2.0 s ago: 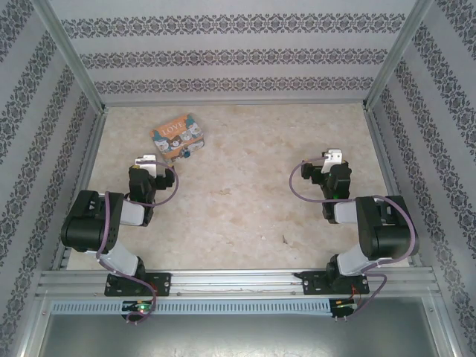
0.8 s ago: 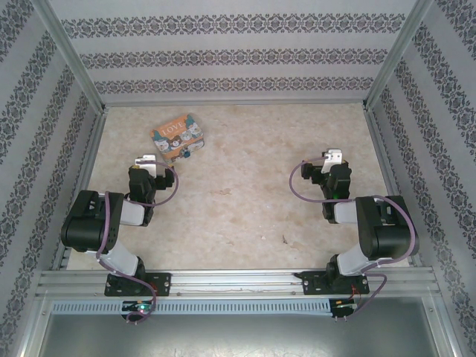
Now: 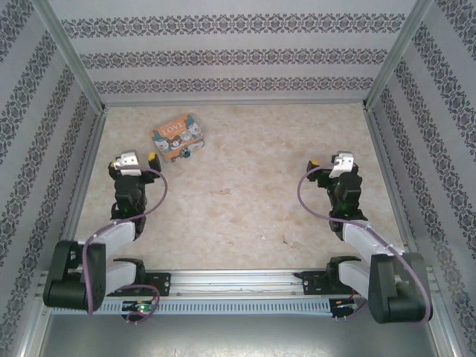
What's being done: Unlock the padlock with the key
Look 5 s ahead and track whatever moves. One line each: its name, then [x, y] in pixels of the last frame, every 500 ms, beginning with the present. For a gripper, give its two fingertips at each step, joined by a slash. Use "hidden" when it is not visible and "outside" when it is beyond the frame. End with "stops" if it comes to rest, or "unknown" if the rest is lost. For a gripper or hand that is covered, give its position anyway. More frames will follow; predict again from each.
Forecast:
orange LOVE tin box: [178, 138] [178, 138] [178, 138] [178, 138] [178, 138] [181, 139] [192, 141] [214, 150] [237, 164] [243, 171] [243, 171]
small blue padlock: [186, 154] [186, 154] [186, 154] [186, 154] [186, 154] [188, 155] [196, 159] [215, 168] [231, 182] [235, 189] [235, 190]
robot's left gripper: [121, 159]/[149, 154] [115, 152]/[142, 143] [122, 137]/[147, 127] [138, 136]/[157, 124] [148, 139]/[164, 127] [155, 142]/[165, 133] [164, 141]/[174, 135] [191, 142]/[201, 139] [218, 150]/[227, 151] [225, 155]/[234, 157] [221, 145]/[234, 148]
robot's right gripper: [316, 160]/[342, 162] [303, 153]/[326, 156] [280, 160]/[300, 161] [273, 166]/[293, 164] [274, 165]/[296, 164] [275, 166]/[297, 164] [275, 166]/[297, 164] [274, 166]/[296, 164] [273, 168]/[295, 165] [274, 167]/[296, 165] [277, 164]/[300, 165]

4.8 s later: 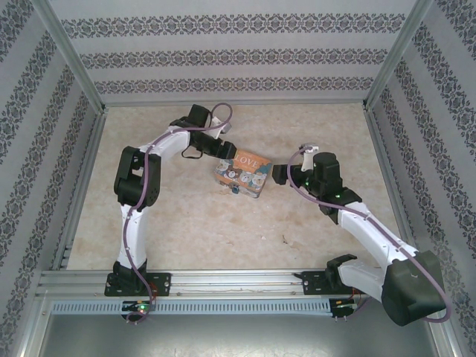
small key: [284, 239] [284, 239] [284, 239] [284, 239] hidden hidden hidden hidden hidden [250, 167] [248, 163]
robot's left gripper: [224, 153]/[235, 156] [213, 128]/[229, 133] [193, 156]/[211, 159] [185, 173]/[202, 171] [187, 172]/[203, 168] [187, 172]/[203, 168] [187, 170]/[203, 165] [188, 167]/[204, 163] [197, 156]/[208, 153] [212, 156]/[220, 152] [233, 159]/[240, 157]
robot's right gripper: [276, 167]/[299, 166] [281, 171]/[301, 173] [277, 206]/[295, 208] [276, 233]/[288, 234] [280, 242]/[289, 243] [285, 243]/[288, 243] [286, 242]/[286, 242] [278, 229]/[278, 229] [264, 197]/[264, 197] [255, 174]/[255, 174] [250, 166]/[250, 166]

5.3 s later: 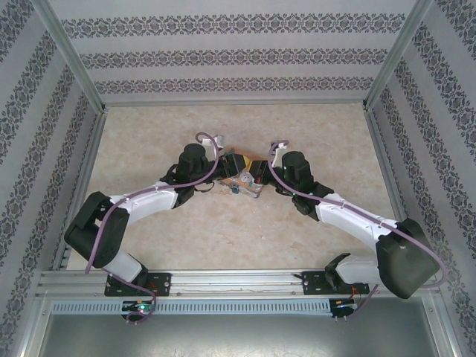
robot's left gripper: [242, 163]/[248, 161] [243, 160]/[247, 158] [244, 157]/[244, 157] [244, 149]/[244, 149] [245, 152]/[245, 152] [244, 151]/[244, 151] [243, 150]/[244, 151] [243, 151]/[244, 151] [243, 150]/[243, 150] [222, 150]/[235, 153] [207, 173]/[223, 174]
robot's right gripper: [249, 165]/[249, 165] [248, 164]/[248, 164] [248, 164]/[248, 164] [258, 154]/[263, 156] [246, 158]/[248, 158] [243, 161]/[245, 160] [243, 162]/[244, 162] [242, 159]/[243, 159] [243, 159]/[243, 159] [248, 162]/[248, 162] [252, 169]/[252, 169]

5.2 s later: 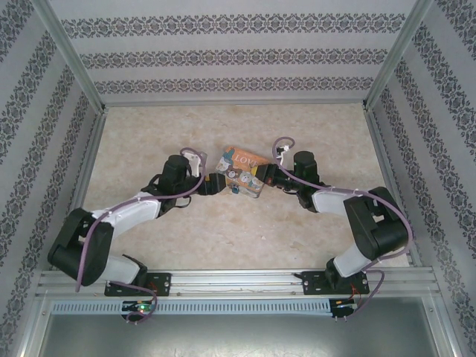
robot's left gripper: [210, 179]/[225, 180] [221, 186]/[232, 186] [225, 179]/[236, 180] [222, 181]/[233, 182] [222, 184]/[232, 186] [224, 183]/[233, 187] [227, 182]/[235, 186] [229, 184]/[237, 188] [230, 184]/[237, 187] [232, 183]/[237, 186] [234, 184]/[238, 186]

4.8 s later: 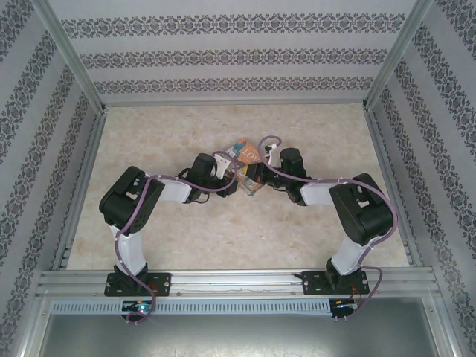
small key: [241, 168] [251, 168] [258, 176] [255, 185] [253, 187] [252, 185] [251, 184] [250, 183] stops
robot's right gripper: [244, 170]/[244, 170] [253, 165]/[253, 165] [263, 177]/[263, 177] [256, 190]/[256, 190] [252, 195]/[252, 195] [252, 191]/[252, 191] [250, 192]/[250, 192] [250, 189]/[250, 189] stops

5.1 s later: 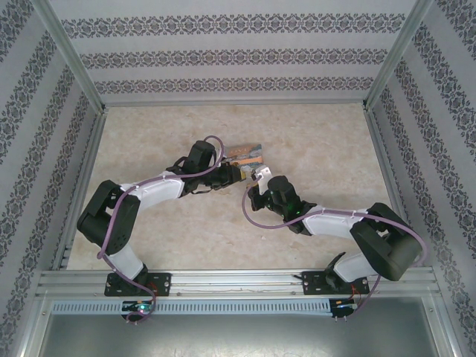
orange LOVE tin box: [242, 162] [241, 161] [239, 160] [239, 161] [239, 162] [239, 161] [237, 159] [234, 158] [231, 156] stops
small blue padlock: [245, 175] [245, 174] [244, 173] [243, 173] [242, 173] [241, 172] [238, 173] [235, 175] [232, 177] [228, 181] [228, 182]
small key: [248, 180] [248, 179] [247, 177] [246, 176] [244, 176] [243, 174] [242, 176] [240, 178] [238, 180] [233, 185] [233, 186]
robot's left gripper: [240, 179]/[243, 178] [239, 178]/[242, 177] [238, 177]/[241, 176] [238, 177]/[240, 176] [237, 175]/[239, 174] [236, 175]/[238, 174] [234, 177]/[236, 175] [230, 182]/[237, 178] [214, 186]/[219, 180] [210, 188]/[213, 181] [217, 188]/[219, 181]
robot's right gripper: [248, 186]/[248, 186] [247, 185]/[247, 185] [245, 184]/[245, 184] [243, 182]/[243, 182] [242, 179]/[243, 179] [241, 179]/[241, 179] [239, 180]/[239, 180] [239, 178]/[239, 178] [239, 180]/[239, 180] [234, 186]/[234, 186] [234, 187]/[234, 187]

